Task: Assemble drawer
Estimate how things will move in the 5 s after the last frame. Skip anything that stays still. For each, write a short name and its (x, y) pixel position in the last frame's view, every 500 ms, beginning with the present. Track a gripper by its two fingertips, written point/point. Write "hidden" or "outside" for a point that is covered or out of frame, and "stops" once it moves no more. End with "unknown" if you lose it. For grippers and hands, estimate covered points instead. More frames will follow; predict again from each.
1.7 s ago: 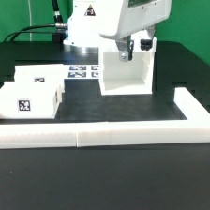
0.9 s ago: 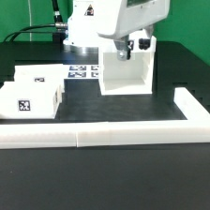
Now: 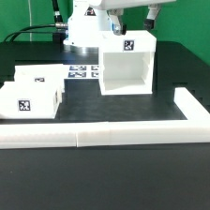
white drawer housing: (127, 62) (127, 62) (127, 62) (127, 62) (127, 62) (126, 62) (126, 64) (127, 70) (131, 82) (135, 87) (134, 86)
gripper: (123, 33)/(147, 29) (127, 29)/(155, 26) (129, 30)/(158, 26) (130, 34)/(160, 33) (138, 40)/(160, 39) (148, 40)/(150, 40) (148, 40)/(150, 40) (152, 47)/(154, 47) (156, 58)/(159, 58) (165, 63)/(168, 63) (167, 62)/(170, 62)

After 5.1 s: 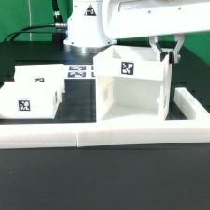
white drawer housing: (134, 86) (138, 84) (149, 82) (154, 82) (157, 82) (159, 83) (169, 87) stops
gripper: (168, 62)/(170, 62) (167, 63)/(170, 63) (172, 62)/(174, 62) (173, 63)/(174, 63) (173, 65)/(174, 65) (175, 66)/(176, 67) (182, 73)/(184, 73) (181, 72)/(186, 74) (177, 70)/(194, 76) (161, 56)/(190, 60) (152, 53)/(189, 56)

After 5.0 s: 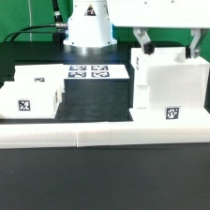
gripper: (152, 53)/(189, 56) (145, 47)/(187, 47) (84, 44)/(125, 41) (70, 51)/(110, 48) (47, 61)/(85, 59) (34, 85)/(70, 84) (34, 90)/(70, 89) (38, 101)/(72, 100) (40, 103)/(72, 102) (54, 102)/(57, 102) (55, 102)/(57, 102)

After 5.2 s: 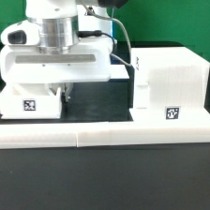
white drawer with knob: (32, 100) (46, 101) (48, 102) (52, 102) (65, 103) (77, 104) (84, 105) (93, 106) (92, 108) (97, 107) (100, 107)
gripper: (58, 102)/(60, 102) (70, 102)/(73, 102) (70, 99)/(72, 98) (66, 98)/(68, 97) (70, 99)/(71, 99) (69, 100)/(69, 99) (71, 99)/(71, 98) (83, 101)/(83, 100) (82, 102)/(82, 101) (86, 102)/(86, 101) (89, 103)/(89, 102)

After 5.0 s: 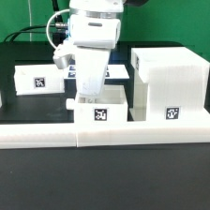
white drawer with knob: (100, 107) (107, 108) (113, 109) (119, 110) (119, 110) (120, 110) (120, 110) (121, 110) stops
gripper: (89, 103)/(89, 102) (94, 104)/(94, 103) (100, 105)/(100, 104) (104, 105)/(104, 104) (105, 106)/(105, 105) (106, 107)/(106, 106) (106, 107)/(106, 106) (106, 107)/(106, 106) (109, 107)/(109, 106) (109, 107)/(108, 105) (110, 107)/(108, 94)

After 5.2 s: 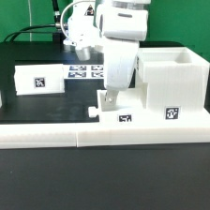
white drawer with knob: (122, 111) (122, 111) (122, 111) (123, 111) (125, 111) (128, 110) (131, 110) (138, 110) (149, 110) (159, 110) (159, 110)
gripper: (109, 100)/(107, 87) (82, 92)/(81, 78) (74, 101)/(72, 86) (76, 106)/(72, 90) (85, 111)/(82, 94) (98, 111)/(96, 94) (98, 111)/(96, 94) (115, 112)/(108, 95) (118, 114)/(110, 96) (128, 117)/(118, 99) (103, 105)/(100, 91)

